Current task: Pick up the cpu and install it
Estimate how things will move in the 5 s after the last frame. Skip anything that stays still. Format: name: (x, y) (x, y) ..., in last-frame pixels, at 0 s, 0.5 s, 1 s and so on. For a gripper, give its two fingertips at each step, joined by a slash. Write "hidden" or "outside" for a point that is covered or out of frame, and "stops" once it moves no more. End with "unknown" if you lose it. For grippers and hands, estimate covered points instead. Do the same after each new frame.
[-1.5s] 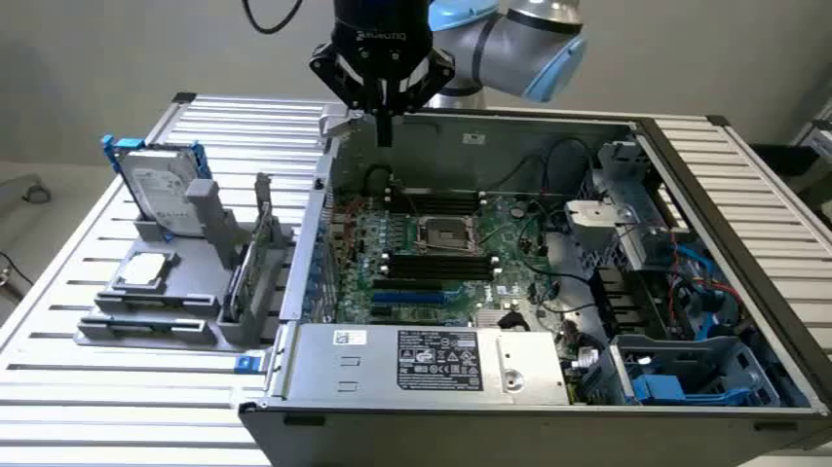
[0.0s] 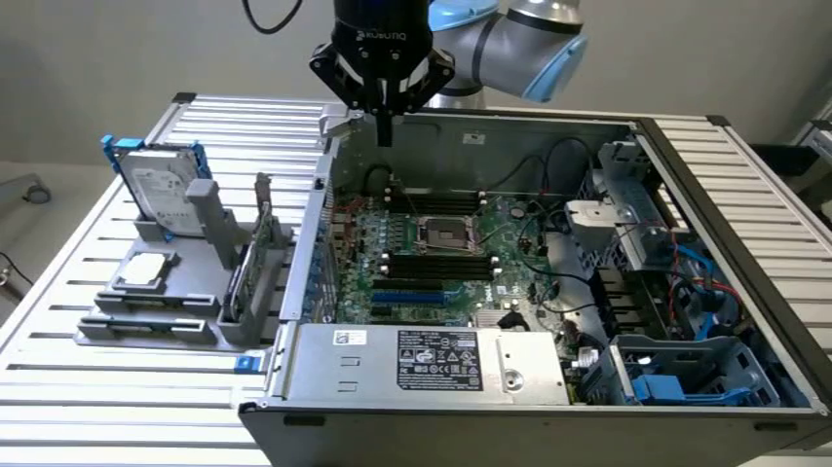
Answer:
gripper: (386, 144)/(386, 144) (386, 144)/(386, 144) (386, 144)/(386, 144) (381, 144)/(381, 144) (360, 144)/(360, 144) (338, 144)/(338, 144) (316, 144)/(316, 144) (294, 145)/(294, 145) (272, 146)/(272, 146) (250, 148)/(249, 148) (228, 151)/(227, 151)

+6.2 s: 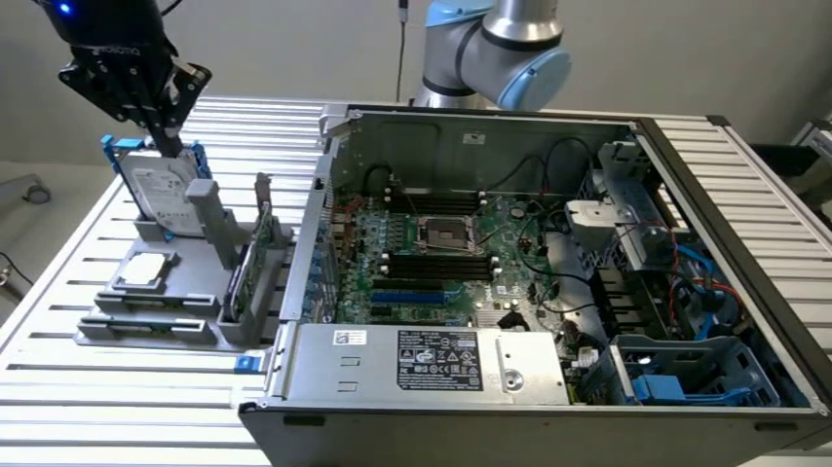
gripper: (175, 157)/(175, 157) (155, 160)/(154, 160) (136, 164)/(135, 164) (119, 168)/(118, 168) (104, 173)/(103, 173) stops

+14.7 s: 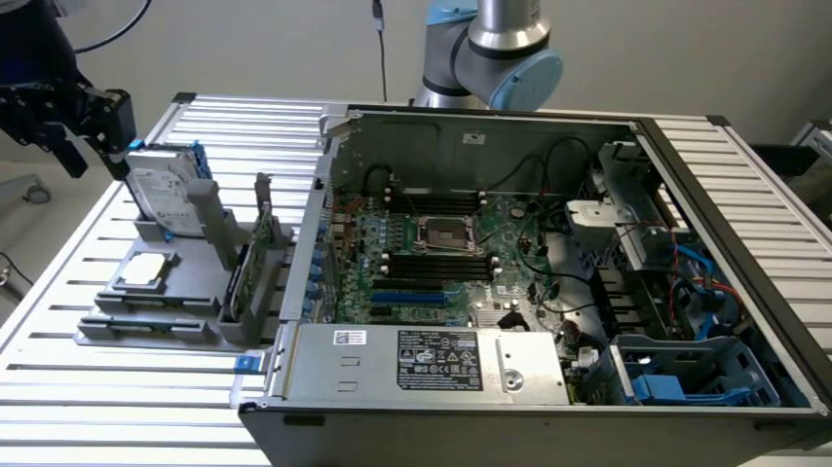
gripper: (124, 179)/(85, 177) (128, 185)/(89, 183) (131, 191)/(93, 189) (135, 197)/(96, 195) (138, 203)/(100, 201) (141, 208)/(104, 206) (144, 214)/(107, 212) (148, 219)/(111, 217) (150, 224)/(114, 223) (153, 230)/(117, 229) (155, 237)/(119, 237)

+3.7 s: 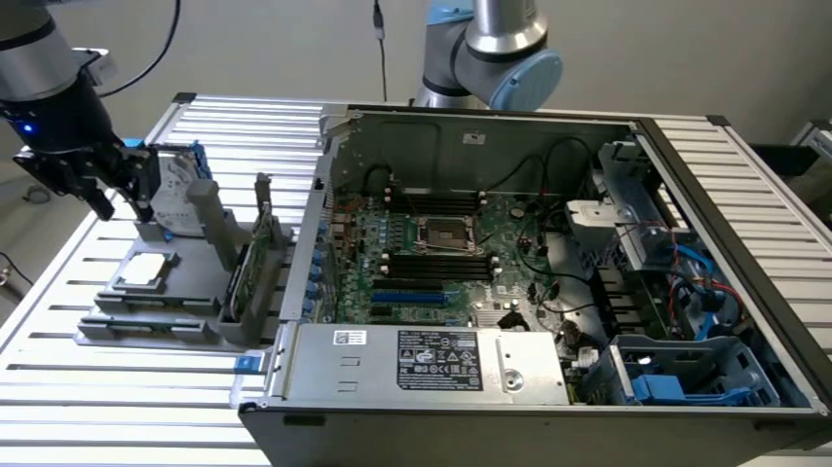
gripper: (149, 221)/(112, 219) (151, 226)/(115, 225) (154, 232)/(117, 232) (156, 241)/(120, 240) (159, 248)/(123, 247) (161, 252)/(126, 252) (165, 255)/(124, 255) (165, 259)/(124, 258) (165, 262)/(124, 261) stops

